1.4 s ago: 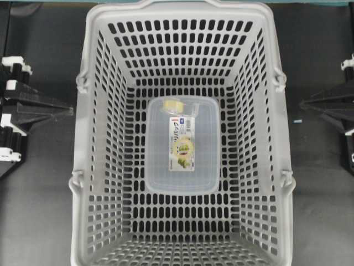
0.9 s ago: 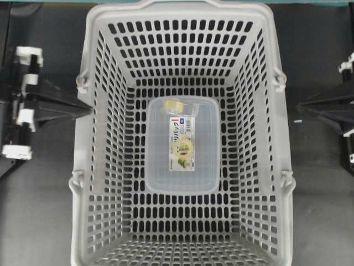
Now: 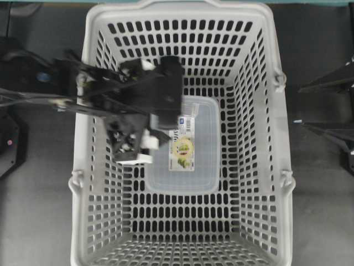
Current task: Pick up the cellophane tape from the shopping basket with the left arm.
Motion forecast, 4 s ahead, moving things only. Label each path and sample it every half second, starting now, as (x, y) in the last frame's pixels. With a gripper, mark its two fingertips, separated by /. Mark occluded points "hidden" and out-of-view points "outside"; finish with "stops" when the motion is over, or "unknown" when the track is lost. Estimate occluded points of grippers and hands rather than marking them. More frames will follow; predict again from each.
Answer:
robot's left gripper: (173, 110)/(171, 142) (190, 127)/(185, 165) (190, 126)/(185, 164) (187, 135)/(183, 163) (189, 131)/(185, 157) (184, 124)/(180, 152) (186, 126)/(182, 153) stops

